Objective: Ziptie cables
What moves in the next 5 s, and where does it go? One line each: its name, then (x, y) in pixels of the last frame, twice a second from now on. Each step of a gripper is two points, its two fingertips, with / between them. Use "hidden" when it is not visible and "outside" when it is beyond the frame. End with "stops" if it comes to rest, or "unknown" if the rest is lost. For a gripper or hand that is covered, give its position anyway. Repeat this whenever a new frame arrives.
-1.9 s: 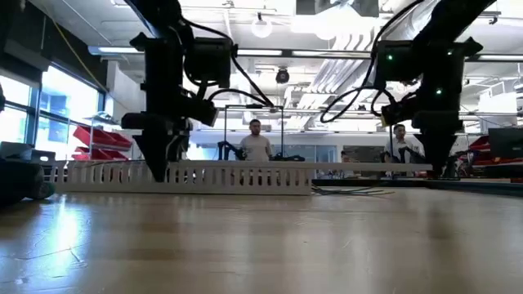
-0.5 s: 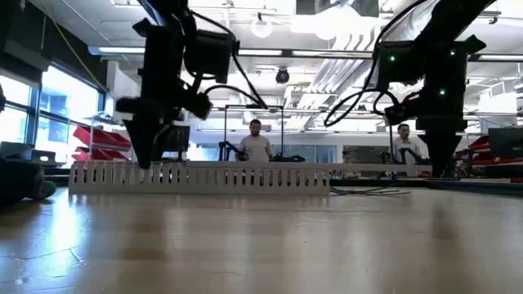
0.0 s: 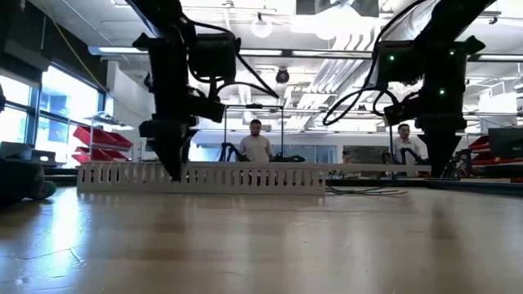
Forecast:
gray slotted cable duct: (201, 178) (197, 178) (190, 178) (179, 174) (166, 173) (180, 177) (186, 177) (187, 177) (188, 177) (189, 177) (201, 178)
long gray duct cover: (308, 165) (306, 165) (295, 165) (288, 164) (278, 164) (284, 165) (286, 165) (287, 165) (288, 165) (288, 165) (296, 165)
bundle of thin cables: (261, 184) (259, 184) (252, 184) (241, 181) (229, 180) (243, 183) (246, 183) (247, 183) (247, 183) (248, 183) (257, 184)
left gripper: (176, 180)/(179, 179) (174, 181)/(178, 179) (168, 180)/(172, 179) (155, 175)/(159, 173) (145, 171)/(150, 170) (154, 172)/(161, 171) (152, 147)/(158, 149) (151, 154)/(157, 154) (149, 161)/(157, 160) (148, 167)/(156, 165) (165, 180)/(171, 177)
right gripper: (437, 178)/(433, 176) (440, 179)/(435, 177) (417, 181)/(413, 179) (425, 183)/(422, 180) (431, 184)/(427, 181) (431, 185)/(427, 182) (431, 185)/(427, 182) (430, 185)/(427, 182) stops

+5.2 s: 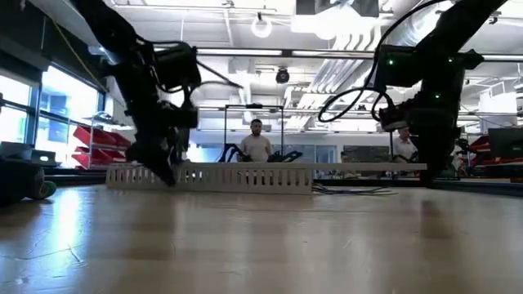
gray slotted cable duct: (206, 178) (200, 178) (199, 178) (208, 178) (201, 178) (187, 178) (187, 178) (183, 178) stops
long gray duct cover: (299, 165) (294, 165) (294, 165) (295, 166) (291, 165) stops
bundle of thin cables: (261, 184) (256, 184) (255, 184) (261, 184) (256, 183) (248, 183) (252, 183) (248, 183) stops
left gripper: (172, 185)/(177, 182) (165, 179)/(171, 175) (170, 164)/(178, 163) (177, 178)/(184, 176) (169, 183)/(174, 180) (162, 173)/(169, 172) (161, 169)/(171, 169) (154, 169)/(165, 169) (165, 163)/(171, 162) (165, 168)/(171, 166) (162, 176)/(168, 173)
right gripper: (426, 185)/(422, 182) (422, 185)/(417, 181) (421, 185)/(417, 181) (418, 185)/(414, 181) (424, 185)/(420, 182) (433, 186)/(429, 183) (432, 187)/(428, 183) (430, 187)/(426, 183) (427, 185)/(422, 182) (422, 176)/(418, 174) (414, 168)/(410, 166)

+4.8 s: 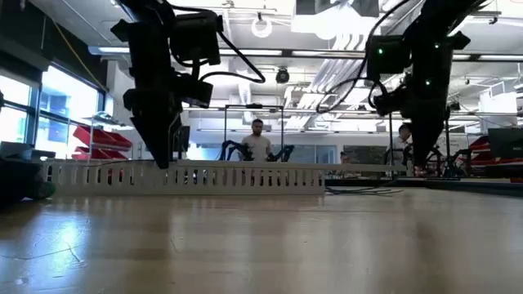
gray slotted cable duct: (183, 178) (179, 178) (190, 176) (202, 174) (201, 175) (192, 176) (183, 177) stops
long gray duct cover: (292, 165) (288, 164) (293, 165) (301, 164) (300, 164) (291, 165) (281, 165) stops
bundle of thin cables: (248, 183) (244, 183) (251, 182) (261, 180) (260, 180) (251, 182) (243, 183) stops
left gripper: (163, 169)/(169, 167) (162, 187)/(168, 182) (169, 185)/(174, 181) (182, 181)/(186, 178) (181, 182)/(186, 179) (186, 177)/(190, 174) (190, 172)/(195, 170) (173, 146)/(178, 143) (160, 128)/(166, 124) (162, 137)/(171, 136) (164, 147)/(176, 148)
right gripper: (420, 167)/(416, 166) (406, 168)/(402, 166) (420, 165)/(416, 163) (384, 164)/(381, 162) (430, 174)/(424, 171) (417, 172)/(412, 169) (404, 170)/(400, 167) (399, 169)/(396, 167) (394, 167)/(391, 164) (389, 160)/(386, 157) (384, 153)/(382, 149)

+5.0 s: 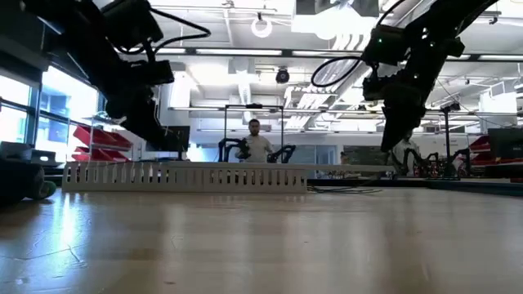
gray slotted cable duct: (185, 177) (184, 177) (182, 177) (183, 177) (184, 177) (188, 177) (190, 177) (206, 176) (224, 177) (231, 174) (230, 166)
long gray duct cover: (280, 165) (280, 165) (279, 165) (276, 165) (264, 164) (262, 165) (263, 165) (275, 164) (288, 166) (291, 164) (289, 159)
bundle of thin cables: (244, 183) (243, 183) (242, 183) (242, 183) (244, 182) (245, 183) (247, 183) (261, 182) (277, 182) (282, 180) (281, 175)
left gripper: (164, 147)/(176, 148) (159, 178)/(166, 174) (163, 193)/(168, 188) (165, 193)/(169, 188) (163, 191)/(168, 187) (145, 179)/(154, 176) (140, 181)/(148, 178) (155, 182)/(162, 179) (174, 184)/(179, 181) (182, 181)/(186, 178) (182, 171)/(187, 168)
right gripper: (384, 153)/(382, 149) (384, 152)/(381, 150) (388, 157)/(385, 154) (390, 173)/(387, 170) (375, 172)/(372, 169) (381, 176)/(378, 173) (390, 171)/(387, 168) (401, 167)/(397, 164) (399, 171)/(394, 168) stops

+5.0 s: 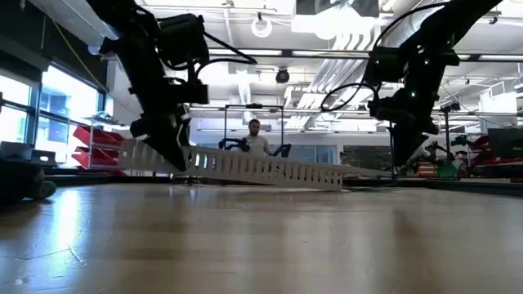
gray slotted cable duct: (230, 166) (220, 170) (213, 172) (216, 170) (261, 165) (266, 169) (274, 175) (281, 178) stops
long gray duct cover: (289, 159) (277, 162) (268, 162) (269, 162) (310, 159) (316, 161) (322, 164) (326, 166) stops
bundle of thin cables: (281, 175) (269, 177) (261, 178) (263, 177) (307, 175) (313, 177) (321, 181) (328, 183) stops
left gripper: (182, 171)/(187, 168) (176, 177)/(181, 174) (176, 177)/(180, 173) (173, 174)/(178, 171) (212, 169)/(216, 165) (210, 177)/(215, 173) (200, 181)/(205, 178) (183, 180)/(189, 177) (169, 172)/(175, 169) (171, 164)/(176, 162) (151, 157)/(156, 153)
right gripper: (397, 168)/(393, 166) (397, 167)/(393, 164) (383, 160)/(379, 157) (337, 131)/(334, 128) (293, 105)/(290, 101) (277, 154)/(263, 144) (281, 178)/(274, 170) (283, 192)/(281, 187) (276, 180)/(272, 175) (273, 136)/(270, 133) (346, 120)/(343, 118)

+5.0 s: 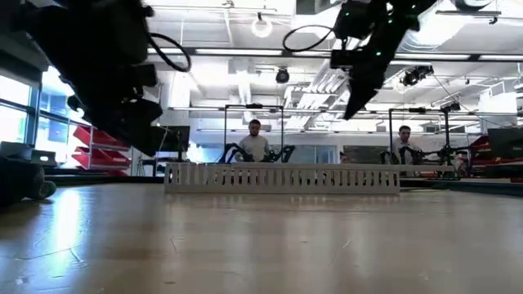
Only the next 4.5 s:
gray slotted cable duct: (282, 178) (282, 178) (278, 178) (274, 178) (272, 178) (274, 178) (270, 178) (265, 178) (262, 178) (256, 178)
long gray duct cover: (329, 167) (329, 167) (326, 166) (323, 166) (320, 166) (316, 166) (313, 166) (311, 166) (308, 166) (303, 165)
bundle of thin cables: (329, 183) (329, 183) (326, 183) (323, 183) (321, 183) (322, 183) (319, 183) (315, 183) (312, 183) (307, 183)
left gripper: (151, 157)/(156, 153) (131, 151)/(158, 149) (136, 168)/(153, 165) (140, 185)/(148, 181) (150, 191)/(154, 187) (155, 192)/(159, 188) (143, 190)/(148, 186) (136, 179)/(142, 176) (173, 159)/(178, 156) (187, 163)/(192, 160)
right gripper: (346, 120)/(343, 118) (400, 145)/(396, 142) (423, 159)/(419, 157) (446, 174)/(442, 171) (443, 177)/(438, 173) (439, 177)/(435, 174) (438, 178)/(434, 175) (436, 179)/(432, 176) (435, 181)/(431, 177) (432, 182)/(428, 179)

